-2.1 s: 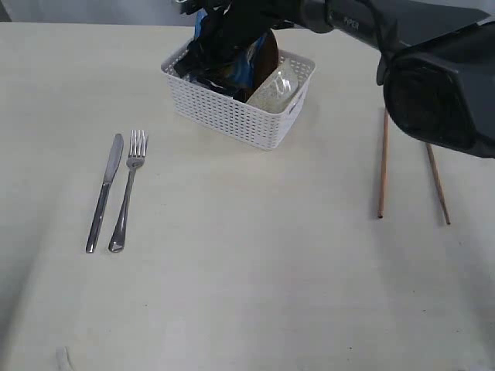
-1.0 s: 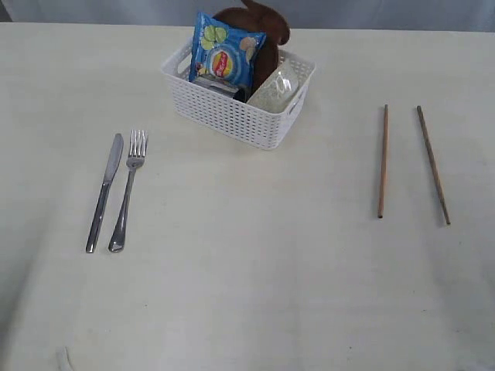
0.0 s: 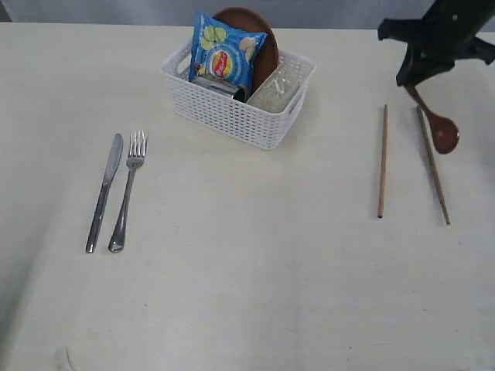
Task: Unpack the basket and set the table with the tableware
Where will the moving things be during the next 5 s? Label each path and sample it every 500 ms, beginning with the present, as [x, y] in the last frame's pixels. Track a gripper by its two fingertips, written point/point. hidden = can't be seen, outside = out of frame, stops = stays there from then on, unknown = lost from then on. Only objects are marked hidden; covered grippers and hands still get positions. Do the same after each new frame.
white plastic basket: [238, 94] [238, 94] [238, 94] [238, 94] [238, 94] [243, 88] [250, 78] [256, 70] [256, 70] [256, 70] [250, 70]
dark wooden spoon: [432, 120] [418, 151] [420, 158] stops
round brown wooden plate: [243, 49] [243, 49] [243, 49] [243, 49] hidden [242, 46] [242, 41] [241, 37] stops
blue Lay's chip bag: [224, 54] [224, 54] [224, 54] [224, 54] [224, 54] [224, 51] [226, 47] [227, 44] [227, 44] [226, 44] [223, 41]
pale ceramic bowl: [274, 93] [274, 93] [274, 93] [274, 93] [274, 93] [279, 83] [287, 68] [294, 56] [294, 56] [294, 56] [286, 58]
stainless steel cup: [219, 91] [219, 91] [219, 91] [219, 91] hidden [225, 88] [234, 83] [241, 79] [241, 79] [241, 79] [233, 76]
robot's right gripper: [396, 84]/[403, 85] [392, 111]/[399, 113] [383, 106]/[406, 112] [304, 3]/[324, 14] [197, 125]/[210, 121] [297, 99]/[311, 93] [252, 33]/[276, 30] outside [248, 7]/[277, 3] outside [241, 9]/[251, 4]

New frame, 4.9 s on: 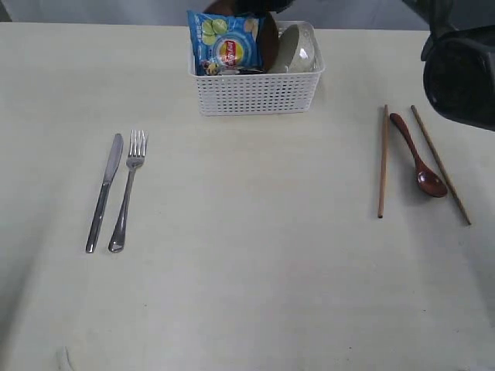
white plastic basket: [256, 70] [224, 67] [217, 66] stops
round brown wooden plate: [241, 37] [235, 23] [235, 8] hidden hidden hidden [378, 75] stops
blue Lay's chip bag: [226, 45] [211, 27] [201, 24] [215, 20] [221, 23] [222, 27] [223, 30] [222, 30] [221, 29] [217, 30] [216, 30]
pale ceramic bowl: [294, 56] [253, 65] [244, 67] stops
stainless steel cup: [241, 79] [202, 67] [195, 65] [198, 63] stops
robot's right gripper: [235, 10]/[253, 1] [245, 2]/outside outside outside outside [408, 55]/[412, 57] outside outside [230, 14]/[252, 16] [231, 8]/[254, 11] [240, 11]/[247, 12]

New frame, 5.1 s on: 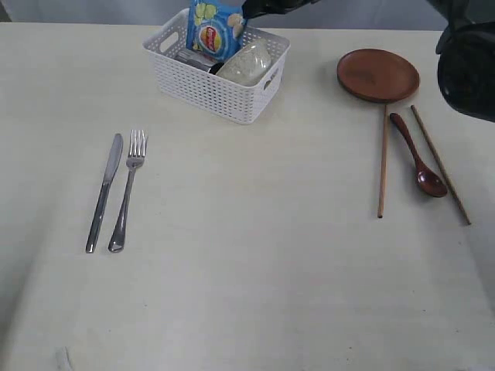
round brown wooden plate: [378, 75] [378, 75] [378, 75] [378, 75] [374, 73] [370, 72] stops
blue Lay's chip bag: [216, 30] [231, 1] [364, 1] [389, 26] [382, 40] [374, 55] [374, 62] stops
robot's right gripper: [243, 11]/[244, 11] outside outside outside [430, 22]/[430, 22] [420, 46]/[420, 46] [416, 55]/[420, 60] [416, 3]/[427, 22] [410, 16]/[421, 35] outside outside

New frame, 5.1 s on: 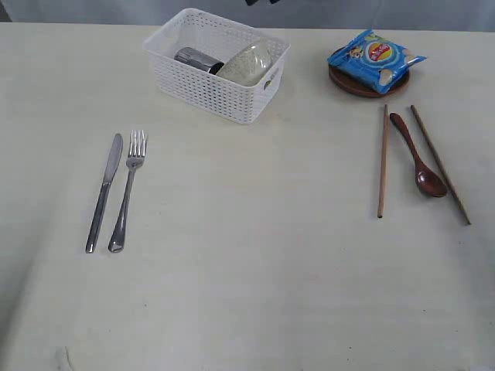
pale ceramic bowl: [246, 67] [246, 67] [246, 67] hidden [251, 64] [251, 64] [250, 65] [248, 62] [241, 31] [234, 4] [244, 17]
stainless steel cup: [199, 63] [199, 63] [199, 63] [199, 62] [200, 60] [200, 60] [197, 60] [194, 59] [189, 58] stops
robot's right gripper: outside [208, 28]/[216, 26] [241, 107]/[241, 107] [264, 99]/[264, 99] [284, 64]/[284, 64] [241, 13]/[271, 15] [238, 36]/[266, 42] [253, 52]/[264, 54] [260, 5]/[263, 5] outside outside

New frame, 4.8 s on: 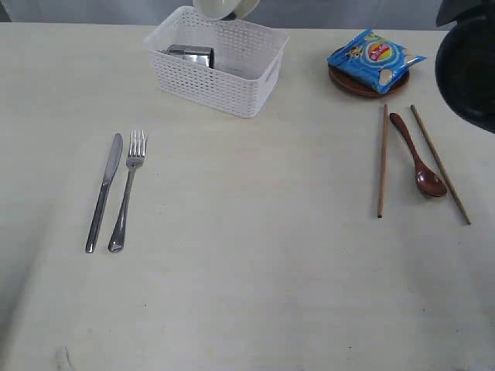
white plastic basket: [216, 62] [216, 62] [216, 62] [216, 62] [216, 62] [216, 62] [216, 62] [216, 62] [216, 62] [216, 62] [239, 65]
pale ceramic bowl: [227, 2] [269, 39] [224, 126] [189, 198] [198, 209] [200, 208] [206, 210] stops
stainless steel cup: [189, 58] [189, 58] [189, 58] [189, 58] [189, 58] [189, 58] [189, 58] [189, 58] [189, 58] [189, 58] [212, 63]
robot's right gripper: outside [290, 5]/[292, 4] [243, 150]/[245, 150] [230, 169]/[232, 169] [231, 179]/[233, 179] [237, 183]/[238, 183] [234, 188]/[254, 189] [234, 71]/[258, 75] [244, 4]/[244, 4] [231, 50]/[231, 50] [268, 70]/[268, 70]

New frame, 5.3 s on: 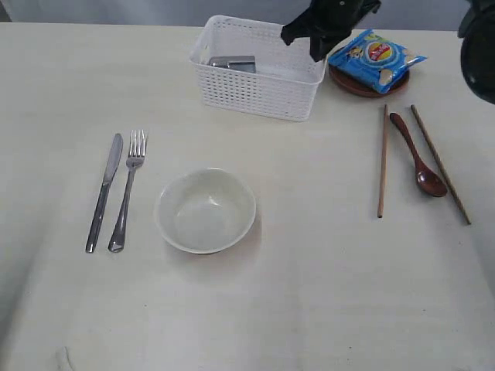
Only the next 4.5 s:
stainless steel cup: [232, 67] [235, 63] [235, 62] [239, 60] [244, 58] [249, 32] [173, 25] [114, 75] [127, 78] [140, 81]
robot's right gripper: [312, 56]/[312, 56] [271, 26]/[271, 26] [241, 40]/[258, 43] [243, 50]/[263, 58] [231, 53]/[251, 63] [237, 15]/[239, 15] [144, 21]/[148, 20] [92, 80]/[96, 78] [119, 83]/[122, 81] [114, 83]/[117, 81]

